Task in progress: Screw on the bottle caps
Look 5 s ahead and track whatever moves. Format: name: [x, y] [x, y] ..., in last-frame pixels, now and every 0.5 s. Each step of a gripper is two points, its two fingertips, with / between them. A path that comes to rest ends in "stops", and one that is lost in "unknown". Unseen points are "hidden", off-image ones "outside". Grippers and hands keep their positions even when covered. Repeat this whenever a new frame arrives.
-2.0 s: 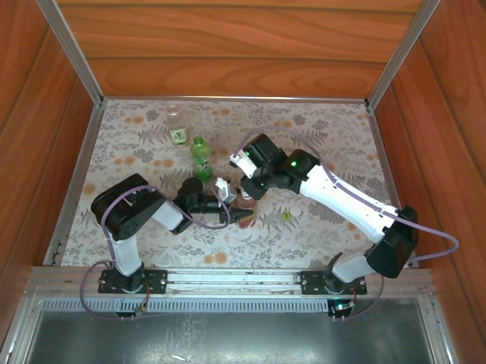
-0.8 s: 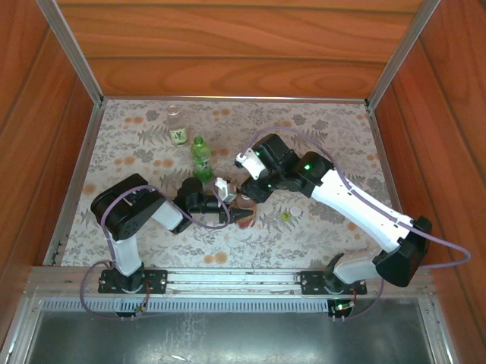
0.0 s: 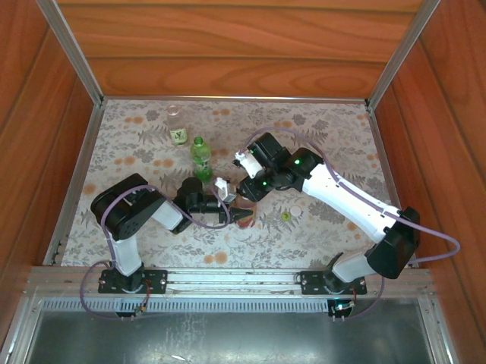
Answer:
robot's right gripper: [240, 194]/[249, 187] [242, 193]/[248, 188] [242, 193]/[248, 188] [242, 193]/[250, 189] [243, 198]/[254, 192] [243, 193]/[259, 183] [243, 186]/[251, 179] [243, 191]/[250, 186] stops

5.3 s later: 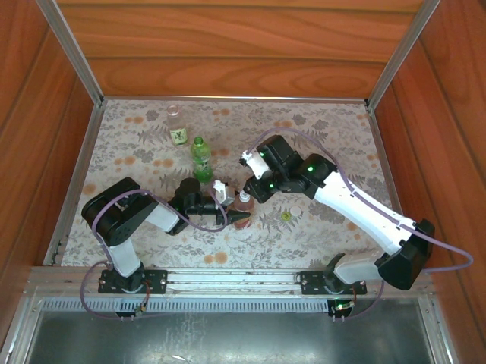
robot's right gripper: [245, 191]/[250, 187] [245, 194]/[251, 190] [246, 193]/[250, 190] [242, 195]/[249, 189] [242, 198]/[249, 192] [242, 197]/[248, 192] [243, 203]/[246, 195] [244, 208]/[245, 200] [244, 205]/[250, 188] [240, 193]/[257, 178] [241, 202]/[258, 190]

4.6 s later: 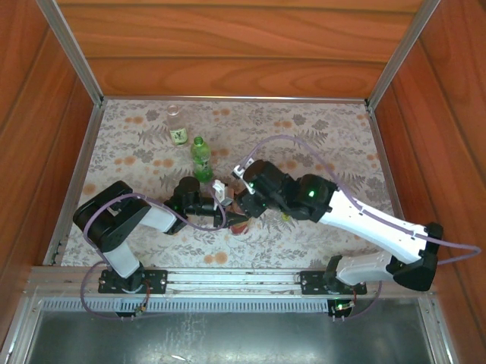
robot's right gripper: [237, 197]/[255, 182] [241, 202]/[257, 191] [240, 203]/[252, 195] [243, 201]/[250, 196] [245, 194]/[253, 190] [244, 192]/[252, 188] [243, 200]/[250, 195] [241, 201]/[248, 196] stops

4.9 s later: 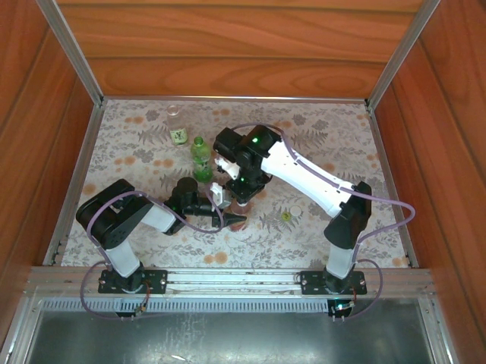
robot's right gripper: [240, 203]/[246, 197] [240, 201]/[247, 197] [241, 199]/[249, 197] [239, 196]/[249, 196] [238, 202]/[250, 202] [238, 202]/[260, 200] [249, 207]/[259, 188] [248, 211]/[247, 193] [245, 210]/[243, 195] stops

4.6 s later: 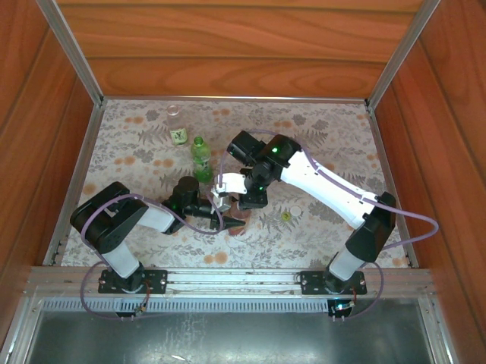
amber bottle with red label: [238, 217] [238, 217] [237, 216] [237, 216] [232, 205] [229, 204] [229, 203] [229, 198] [229, 196] [230, 203] [231, 210]
robot's left gripper: [246, 208]/[245, 223] [246, 208]/[245, 224] [246, 208]/[244, 224] [243, 205]/[243, 220] [233, 190]/[238, 206] [233, 193]/[238, 209] [238, 203]/[239, 220] [238, 204]/[239, 221] [234, 184]/[240, 200] [238, 199]/[241, 216] [238, 205]/[239, 222]
robot's right gripper: [242, 210]/[241, 197] [243, 210]/[243, 199] [243, 209]/[243, 200] [241, 206]/[242, 198] [232, 193]/[240, 190] [237, 205]/[251, 195] [244, 216]/[244, 201] [238, 211]/[237, 203] [235, 191]/[242, 187] [251, 219]/[255, 204] [244, 217]/[242, 201]

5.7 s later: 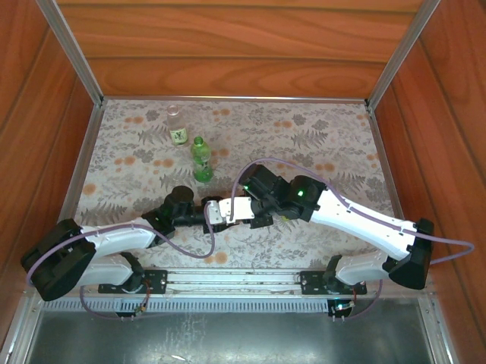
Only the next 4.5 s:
amber bottle with red label: [231, 211] [232, 198] [235, 208] [235, 209] [235, 209] [233, 209] [232, 206] [234, 201] [235, 202] [234, 206]
robot's left gripper: [237, 205]/[238, 223] [235, 189]/[239, 205] [239, 199]/[241, 216] [240, 202]/[242, 220] [240, 202]/[241, 220] [238, 203]/[240, 220] [235, 198]/[239, 215] [238, 194]/[242, 211] [241, 192]/[244, 209] [242, 199]/[243, 217]
robot's right gripper: [240, 216]/[239, 207] [238, 197]/[245, 192] [250, 203]/[262, 186] [246, 216]/[245, 196] [244, 216]/[243, 204] [243, 215]/[242, 205] [237, 208]/[240, 200] [239, 201]/[246, 198] [246, 216]/[257, 200] [245, 216]/[245, 198]

